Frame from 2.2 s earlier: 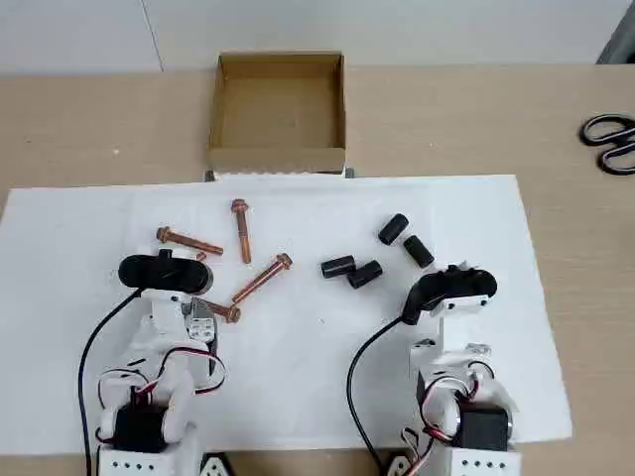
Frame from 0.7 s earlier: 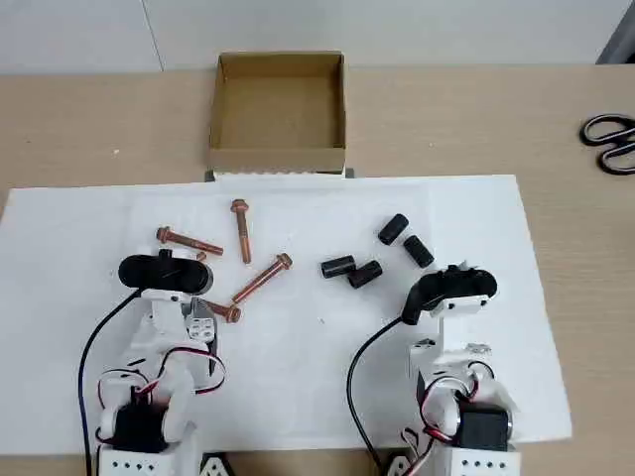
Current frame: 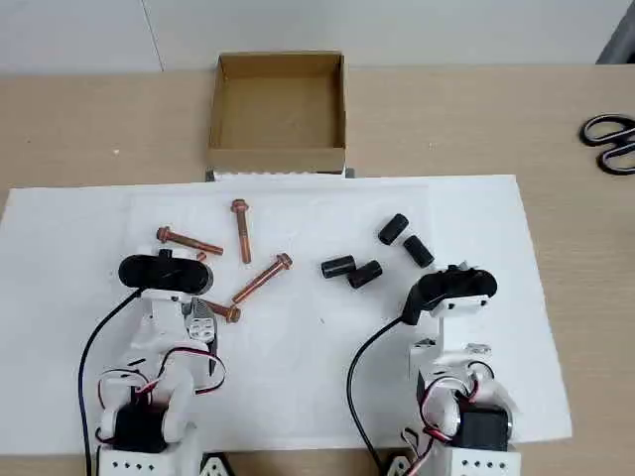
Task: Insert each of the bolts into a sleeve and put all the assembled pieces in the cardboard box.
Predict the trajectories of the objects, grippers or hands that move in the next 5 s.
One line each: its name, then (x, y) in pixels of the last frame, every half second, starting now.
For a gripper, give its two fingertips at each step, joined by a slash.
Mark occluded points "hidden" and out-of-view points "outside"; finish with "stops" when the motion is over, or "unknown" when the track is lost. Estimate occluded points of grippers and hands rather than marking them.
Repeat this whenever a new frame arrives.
left gripper: (186, 296)/(195, 297) (189, 297)/(198, 297) (189, 285)/(199, 287) (149, 225)/(159, 226) (141, 227)/(151, 227) (140, 226)/(150, 226) (145, 246)/(155, 246) (152, 270)/(162, 272) (155, 268)/(165, 270) stops
right gripper: (438, 317)/(428, 318) (438, 317)/(428, 318) (438, 317)/(428, 318) (438, 315)/(428, 316) (459, 300)/(449, 300) (480, 270)/(470, 270) (456, 265)/(447, 269) (421, 268)/(413, 277) (432, 252)/(421, 264) (429, 252)/(414, 270) (428, 244)/(399, 255)

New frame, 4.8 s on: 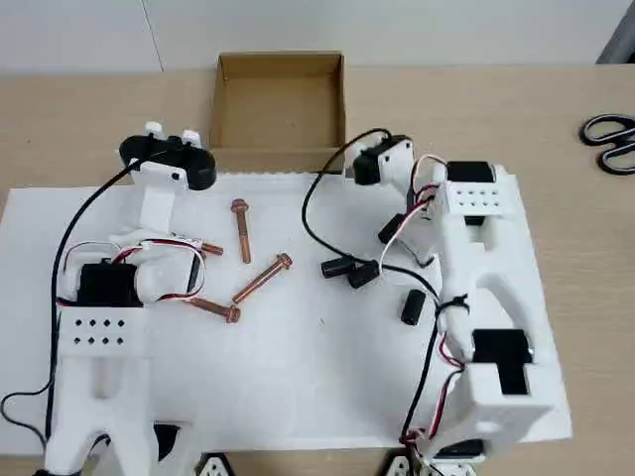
left gripper: (159, 270)/(169, 272) (160, 271)/(170, 273) (162, 274)/(172, 276) (163, 277)/(173, 279) (164, 280)/(174, 282) (164, 280)/(174, 282) (166, 276)/(177, 278) (184, 256)/(196, 258) (214, 224)/(231, 226) (225, 227)/(244, 227) (228, 224)/(252, 224)
right gripper: (429, 244)/(404, 257) (427, 243)/(391, 253) (428, 245)/(400, 263) (428, 246)/(405, 260) (428, 247)/(410, 258) (432, 245)/(414, 256) (448, 241)/(429, 251) (480, 262)/(460, 271) (501, 295)/(479, 300) (503, 306)/(482, 312) (503, 307)/(481, 313)

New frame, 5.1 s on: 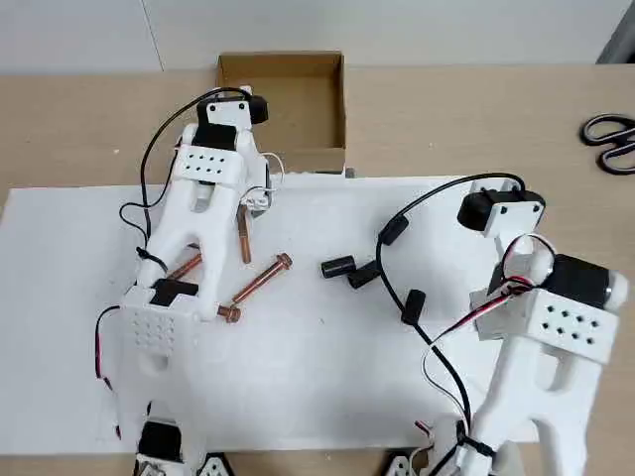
black cylindrical sleeve: hidden hidden hidden hidden hidden (428, 289) (409, 267) hidden (307, 304) (302, 307) (295, 311)
copper-colored bolt: (242, 229) (240, 229) (238, 225) (240, 217) (258, 193) (225, 227) (208, 230) (213, 254) (224, 256) (240, 262) (258, 270)
left gripper: (228, 223)/(253, 223) (231, 222)/(245, 222) (231, 217)/(244, 217) (233, 205)/(247, 207) (252, 181)/(267, 184) (219, 210)/(235, 213) (200, 221)/(218, 220) (202, 246)/(220, 241) (208, 248)/(224, 239) (223, 254)/(239, 245) (241, 260)/(258, 252)
right gripper: (503, 307)/(481, 313) (503, 307)/(481, 313) (503, 307)/(481, 313) (500, 306)/(478, 311) (485, 299)/(462, 301) (440, 287)/(417, 296) (409, 267)/(387, 275) (357, 270)/(336, 283) (323, 293)/(304, 308) (311, 300)/(293, 316) (305, 304)/(286, 320)

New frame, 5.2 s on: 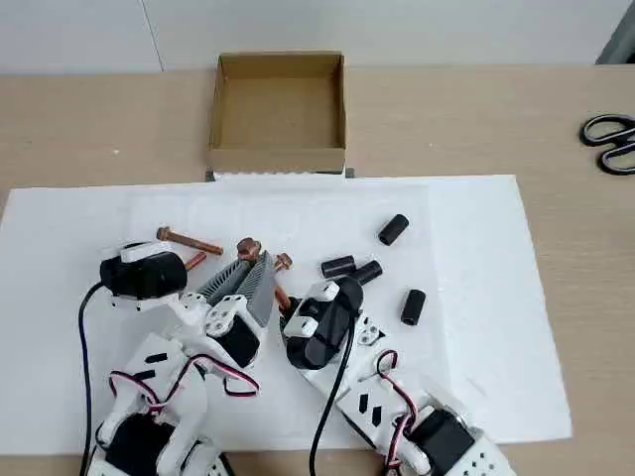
black cylindrical sleeve: (293, 312) (293, 313) (293, 314) (294, 314) (294, 315) (297, 313) (313, 299) (378, 265) (366, 196) (351, 134) (327, 95)
copper-colored bolt: (265, 273) (274, 285) (282, 297) (291, 308) (292, 312) (297, 313) (313, 298) (378, 263) (366, 194) (351, 132) (327, 93)
left gripper: (248, 263)/(265, 255) (257, 277)/(274, 270) (267, 291)/(283, 285) (276, 304)/(292, 300) (266, 295)/(292, 309) (250, 283)/(281, 305) (208, 259)/(220, 255) (161, 260)/(172, 258) (163, 266)/(174, 265) (166, 272)/(177, 271) (166, 272)/(177, 271)
right gripper: (303, 305)/(284, 321) (303, 306)/(284, 322) (303, 306)/(284, 322) (304, 306)/(285, 322) (304, 307)/(285, 323) (307, 305)/(288, 320) (323, 293)/(303, 305) (390, 267)/(367, 266) (378, 198)/(355, 200) (363, 136)/(340, 140) (339, 97)/(316, 102)

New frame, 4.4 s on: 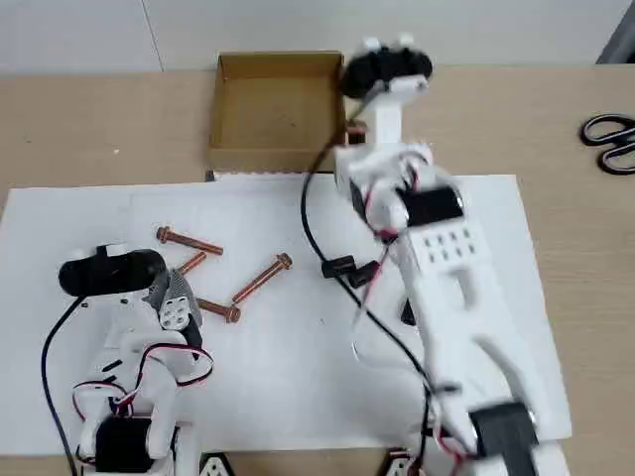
black cylindrical sleeve: (356, 142) (332, 103) (313, 71) hidden hidden (316, 115) stops
copper-colored bolt: (356, 140) (332, 101) (313, 69) hidden hidden (316, 114) stops
right gripper: (368, 144)/(345, 148) (344, 105)/(321, 110) (324, 78)/(301, 83) (322, 96)/(300, 101) (327, 97)/(300, 104) (348, 123)/(322, 131) (357, 150)/(330, 159) (377, 190)/(345, 200) (393, 212)/(360, 213) (399, 219)/(367, 211) (401, 224)/(372, 213)

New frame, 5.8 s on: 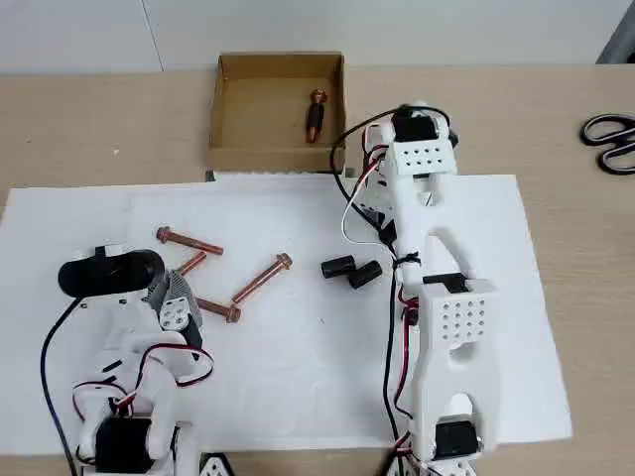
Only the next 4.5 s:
black cylindrical sleeve: (393, 229) (392, 229) (393, 229) (413, 213) (452, 236) (480, 267) (497, 283) (514, 299) stops
left gripper: (166, 272)/(177, 271) (166, 272)/(177, 271) (166, 272)/(177, 271) (152, 258)/(163, 257) (144, 236)/(155, 236) (164, 231)/(176, 234) (204, 247)/(220, 256) (245, 263)/(263, 277) (259, 265)/(278, 280) (267, 265)/(286, 277)
right gripper: (403, 233)/(381, 218) (401, 233)/(382, 220) (403, 232)/(384, 222) (423, 215)/(403, 205) (463, 238)/(442, 227) (491, 270)/(469, 258) (508, 287)/(486, 274) (525, 303)/(503, 289) stops

